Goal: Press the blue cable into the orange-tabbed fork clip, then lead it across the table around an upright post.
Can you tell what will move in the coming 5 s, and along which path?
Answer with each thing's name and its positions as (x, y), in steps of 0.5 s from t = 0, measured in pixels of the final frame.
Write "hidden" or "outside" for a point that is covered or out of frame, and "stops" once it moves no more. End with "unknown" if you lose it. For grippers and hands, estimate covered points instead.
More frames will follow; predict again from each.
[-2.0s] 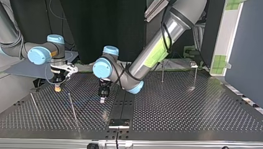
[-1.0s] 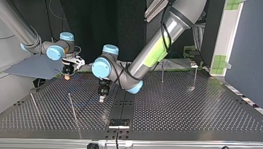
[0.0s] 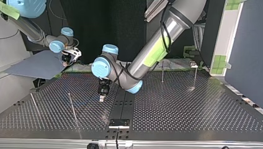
robot's left gripper: (103, 98) (102, 97) (102, 95) (104, 91) (98, 89) (96, 88) (87, 86) (71, 90) (72, 88) (77, 87) (82, 87)

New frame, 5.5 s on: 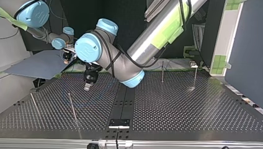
robot's left gripper: (88, 86) (92, 87) (92, 87) (96, 84) (100, 87) (102, 87) (108, 84) (116, 78) (121, 71) (126, 65) (141, 58)

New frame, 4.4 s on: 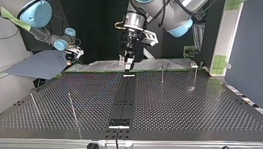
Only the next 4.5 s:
robot's left gripper: (125, 67) (139, 59) (147, 54) (150, 46) (148, 40) stops

